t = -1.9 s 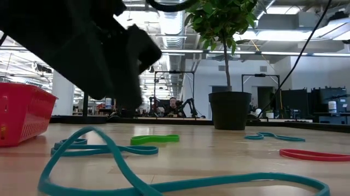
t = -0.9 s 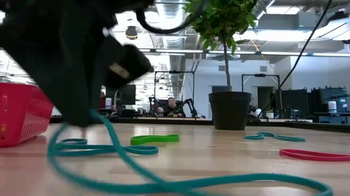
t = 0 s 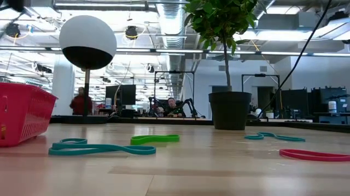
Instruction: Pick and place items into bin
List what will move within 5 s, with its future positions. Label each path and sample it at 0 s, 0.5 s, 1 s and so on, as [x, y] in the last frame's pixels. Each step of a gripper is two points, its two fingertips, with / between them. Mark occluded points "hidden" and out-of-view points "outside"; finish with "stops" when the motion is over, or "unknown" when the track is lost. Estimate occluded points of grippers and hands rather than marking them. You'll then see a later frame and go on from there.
teal rubber band: [5, 30] [16, 82] [19, 91] [22, 100] [25, 109] stops
green rubber band: [155, 139] [155, 139] [155, 139] [155, 139] [155, 139] [156, 139] [157, 138] [149, 139] [100, 75] [39, 47] [32, 85]
robot's left gripper: [19, 11]/[19, 11] [33, 54]/[31, 54] [44, 53]/[36, 53] [87, 33]/[81, 31] [116, 50]/[115, 49] [153, 112]/[155, 113] [159, 141]/[161, 145] [156, 140]/[156, 141] [120, 64]/[120, 64] [46, 47]/[46, 47] [41, 80]/[40, 81]

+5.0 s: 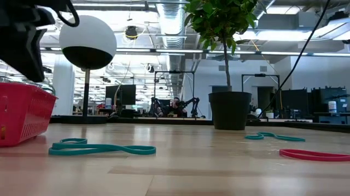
green rubber band: hidden hidden hidden hidden hidden hidden hidden hidden hidden [144, 3] [64, 34]
robot's left gripper: [41, 80]/[40, 81] [45, 81]/[39, 85] [81, 73]/[79, 77] [90, 77]/[90, 81] [88, 77]/[88, 81] [88, 77]/[88, 80] [90, 77]/[90, 81] [95, 74]/[95, 77] [110, 52]/[110, 55] [102, 22]/[103, 25] outside
robot's right gripper: outside outside outside [247, 30]/[247, 34] outside outside outside outside outside [168, 17]/[168, 18] [65, 44]/[65, 44]

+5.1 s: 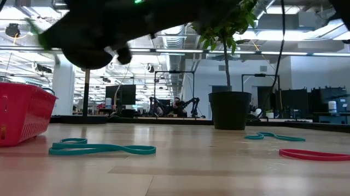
teal rubber band: [273, 137] [273, 137] [273, 137] [273, 137] [273, 137] [275, 132] [267, 130] [259, 134] [201, 80] [100, 59] [28, 57]
robot's left gripper: outside outside outside [92, 1]/[92, 1] [83, 39]/[84, 38] [87, 47]/[87, 45] [87, 47]/[87, 45] [87, 47]/[87, 45] [87, 47]/[87, 45] [89, 41]/[92, 42] [80, 41]/[84, 43]
robot's right gripper: [40, 41]/[40, 41] outside/[9, 76] [80, 67]/[85, 70] [256, 66]/[251, 67] [284, 107]/[284, 108] [265, 138]/[266, 138] [262, 141]/[263, 140] [253, 139]/[254, 138] [233, 126]/[233, 126] [109, 18]/[109, 18] outside

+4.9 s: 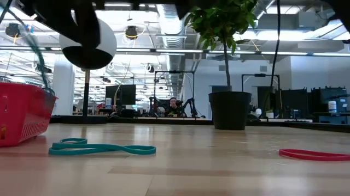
teal rubber band: [28, 50] [26, 87] [26, 75] [51, 57] [3, 9] hidden hidden hidden hidden hidden hidden
robot's left gripper: [80, 42]/[84, 43] [80, 41]/[83, 43] [78, 42]/[81, 44] [78, 42]/[81, 44] [78, 42]/[81, 44] [58, 54]/[59, 56] [55, 54]/[57, 57] [52, 35]/[41, 30] outside outside outside

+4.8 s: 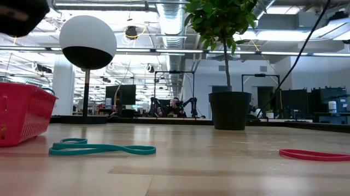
teal rubber band: [25, 109] [32, 103] [38, 106] [39, 110] [39, 110] [39, 110] [42, 110] [49, 111] stops
teal rubber band: hidden hidden hidden hidden hidden hidden hidden hidden hidden [26, 54] [51, 76]
red plastic basket: [23, 114] [26, 112] [29, 113] [30, 114] [30, 114] [30, 114] [32, 114] [35, 114] stops
robot's left gripper: outside outside outside outside outside outside outside outside outside [43, 22]/[43, 22] [52, 56]/[52, 57]
robot's right gripper: outside outside outside outside outside outside outside [268, 2]/[267, 2] stops

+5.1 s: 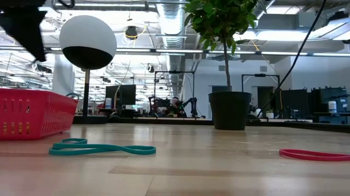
red rubber band: [318, 156] [318, 156] [318, 156] [318, 156] [318, 156] [317, 155] [305, 148] [282, 151] [275, 156] stops
robot's left gripper: [44, 60]/[44, 61] [47, 58]/[48, 61] [76, 60]/[78, 61] [80, 58]/[81, 60] [121, 43]/[121, 39] [128, 85]/[129, 86] [126, 140]/[125, 146] [127, 77]/[128, 80] outside [82, 0]/outside [82, 0]/outside
robot's right gripper: [266, 1]/[266, 2] [245, 26]/[246, 26] [232, 22]/[226, 28] [171, 49]/[168, 59] [309, 124]/[295, 127] outside/[333, 161] [317, 160]/[316, 159] [222, 86]/[222, 86] [262, 91]/[259, 91] [267, 121]/[259, 121] [283, 181]/[270, 171]

